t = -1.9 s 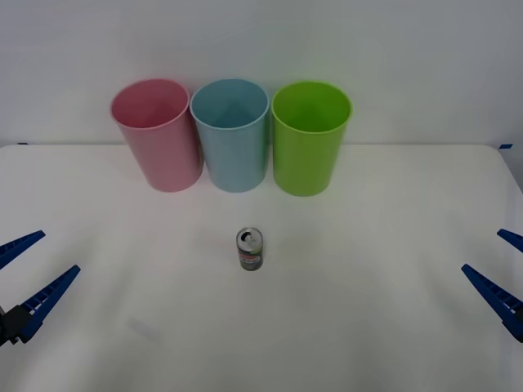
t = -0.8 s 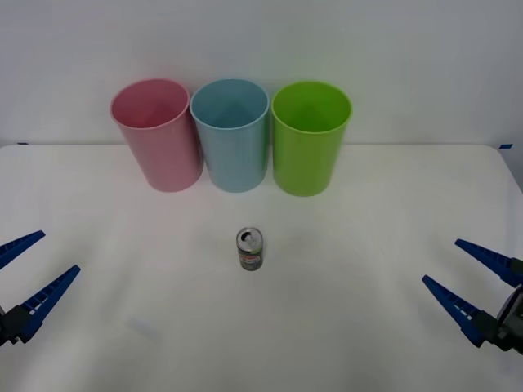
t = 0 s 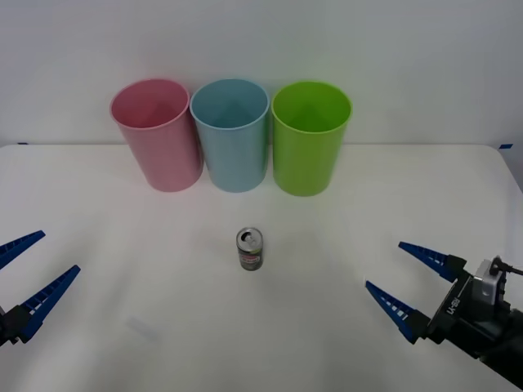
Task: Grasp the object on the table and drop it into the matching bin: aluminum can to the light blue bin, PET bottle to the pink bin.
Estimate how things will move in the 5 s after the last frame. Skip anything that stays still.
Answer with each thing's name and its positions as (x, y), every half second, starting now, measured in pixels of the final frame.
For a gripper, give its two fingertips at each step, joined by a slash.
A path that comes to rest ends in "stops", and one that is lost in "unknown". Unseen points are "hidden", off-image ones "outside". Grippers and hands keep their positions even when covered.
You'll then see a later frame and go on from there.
robot's right gripper: (373, 280)/(403, 245) (335, 279)/(366, 242) (296, 269)/(328, 234) (274, 270)/(305, 234) (254, 271)/(284, 235) (240, 270)/(270, 233) (231, 265)/(261, 229) (226, 263)/(256, 227) (233, 252)/(248, 235) (238, 243)/(240, 241) (243, 236)/(245, 234)

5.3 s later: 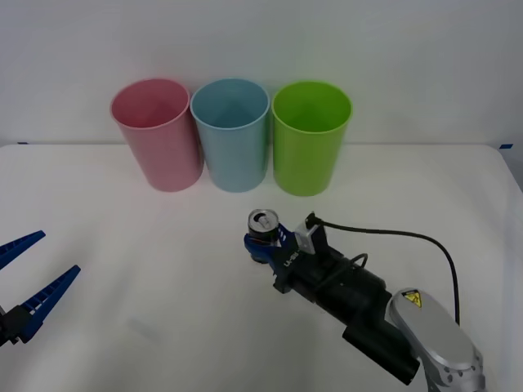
aluminum soda can: (262, 236) (275, 204) (287, 169) (274, 121) (254, 82) (238, 66) (231, 74) (231, 99) hidden hidden hidden
robot's right gripper: (250, 228)/(252, 226) (260, 205)/(262, 203) (273, 160)/(275, 158) (260, 108)/(263, 107) (242, 70)/(244, 70) (226, 54)/(229, 53) (220, 54)/(223, 54) (211, 56)/(233, 53) (197, 59)/(245, 52) (214, 69)/(261, 57) (247, 120)/(291, 97)

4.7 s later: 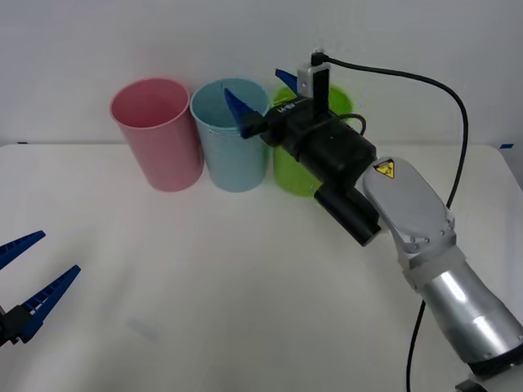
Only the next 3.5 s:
robot's right gripper: (229, 91)/(275, 73) (264, 146)/(307, 119) (303, 195)/(342, 161) (346, 237)/(383, 198) (386, 263)/(423, 223) (406, 276)/(443, 235) (413, 282)/(451, 241) (425, 285)/(463, 245)

